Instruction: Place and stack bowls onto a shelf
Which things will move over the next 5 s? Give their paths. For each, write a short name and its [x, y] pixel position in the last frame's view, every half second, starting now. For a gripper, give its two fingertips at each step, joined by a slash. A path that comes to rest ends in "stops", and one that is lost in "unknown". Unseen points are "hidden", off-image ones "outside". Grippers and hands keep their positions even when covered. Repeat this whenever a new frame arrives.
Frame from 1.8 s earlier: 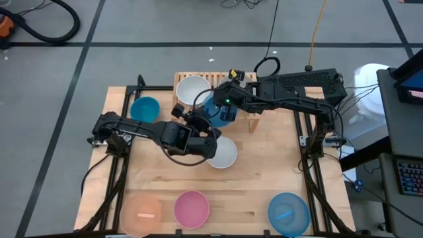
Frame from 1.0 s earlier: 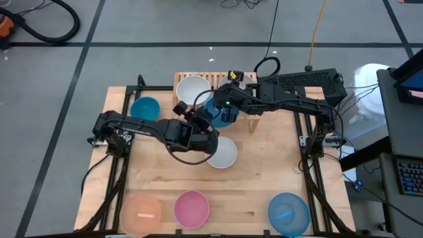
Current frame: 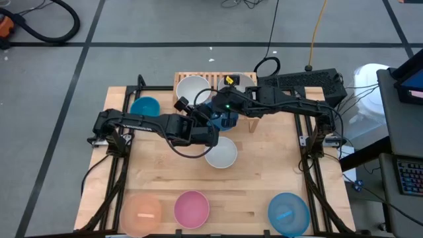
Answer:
opaque blue bowl: [221, 115] [221, 117] [220, 118] [217, 117] [202, 103] [187, 89] [183, 83] [189, 89] [192, 90] stops
robot's left gripper: [205, 105]/[206, 106] [205, 106]/[206, 106] [204, 103]/[204, 104] [205, 107]/[205, 107] [188, 88]/[188, 88] [172, 74]/[172, 74] [170, 70]/[170, 71] [178, 76]/[178, 76] [183, 74]/[185, 77] [179, 66]/[181, 69] [184, 58]/[185, 58]
robot's right gripper: [219, 98]/[219, 95] [217, 101]/[217, 94] [216, 96]/[217, 88] [220, 92]/[222, 84] [246, 79]/[251, 70] [258, 74]/[263, 65] stops

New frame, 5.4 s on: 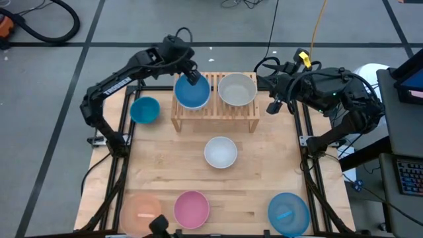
white bowl: [221, 152] [221, 152] [221, 152] [221, 152] [221, 152] [221, 152] [221, 152] [221, 152] [221, 149] [222, 144] [216, 127]
robot's left gripper: [194, 63]/[194, 63] [197, 67]/[197, 67] [190, 63]/[190, 63] [165, 87]/[165, 87] [158, 102]/[158, 102] [159, 106]/[159, 106] stops
robot's right gripper: [259, 76]/[263, 66] [259, 76]/[263, 66] [259, 77]/[263, 68] [257, 111]/[257, 102] [245, 155]/[242, 148] [235, 161]/[232, 155] [233, 164]/[231, 159] [232, 163]/[230, 158] [230, 166]/[228, 163] [225, 161]/[225, 161] [216, 137]/[216, 137]

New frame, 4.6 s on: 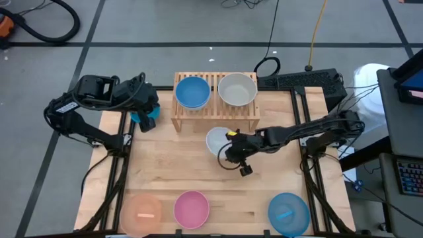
white bowl: [222, 143] [214, 123] [206, 104] [198, 85] [196, 88] stops
robot's left gripper: [159, 106]/[159, 106] [159, 106]/[159, 106] [159, 106]/[159, 106] [159, 106]/[159, 106] [159, 106]/[159, 106] [158, 106]/[158, 106] [158, 106]/[158, 107] [158, 106]/[158, 107] [158, 107]/[159, 107] [160, 111]/[160, 114] [163, 127]/[164, 132]
robot's right gripper: [224, 158]/[224, 158] [214, 129]/[214, 129] [201, 107]/[201, 107] [197, 103]/[197, 103] [198, 104]/[197, 102] [193, 103]/[191, 96] [190, 106]/[189, 100] [187, 98]/[187, 98] [192, 90]/[192, 90] [233, 78]/[233, 78] [248, 74]/[248, 74]

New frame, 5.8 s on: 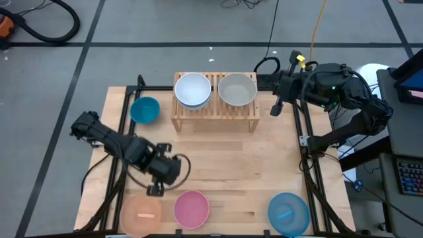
pink bowl: [192, 210] [192, 210] [192, 210] [192, 210] [193, 209] [195, 199] [193, 158] [180, 95] [181, 79] [187, 84] [190, 86]
robot's left gripper: [170, 172]/[169, 177] [185, 185]/[186, 190] [182, 187]/[183, 191] [185, 192]/[186, 196] [187, 194]/[188, 197] [191, 191]/[191, 191] [183, 146]/[183, 146] [168, 83]/[168, 83] [171, 68]/[172, 68] [180, 73]/[180, 73] [182, 71]/[183, 73]
robot's right gripper: [257, 76]/[257, 76] [260, 77]/[260, 77] [269, 73]/[269, 73] stops

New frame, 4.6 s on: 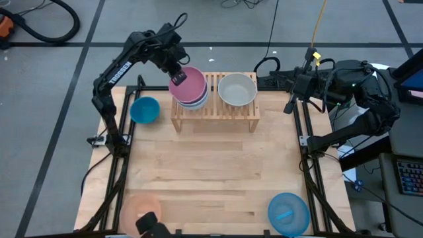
robot's left gripper: [180, 73]/[181, 73] [182, 71]/[183, 73] [178, 67]/[179, 69] [165, 76]/[166, 78] [168, 101]/[168, 104] [167, 125]/[166, 128] [163, 144]/[163, 148] [160, 155]/[160, 158] [155, 163]/[154, 166] stops
robot's right gripper: [270, 72]/[270, 72] [270, 72]/[270, 72] [270, 72]/[270, 72] [270, 76]/[270, 76] [274, 95]/[274, 95] [276, 134]/[276, 134] [282, 156]/[282, 156] [276, 174]/[276, 173] [276, 188]/[275, 184] [281, 195]/[280, 192] [281, 199]/[280, 196]

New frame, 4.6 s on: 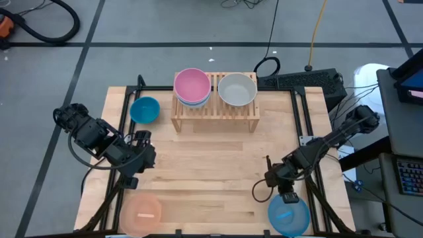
translucent blue bowl: [289, 214] [289, 215] [278, 214] [278, 187] [264, 150] [251, 113] [243, 88] stops
robot's right gripper: [280, 197]/[279, 193] [279, 199]/[278, 196] [273, 197]/[273, 197] [280, 166]/[280, 166] [268, 128]/[268, 128] [255, 90]/[255, 90] [248, 69]/[248, 69] [248, 68]/[248, 68] [244, 70]/[245, 67] [241, 67]/[241, 60] [228, 56]/[228, 56]

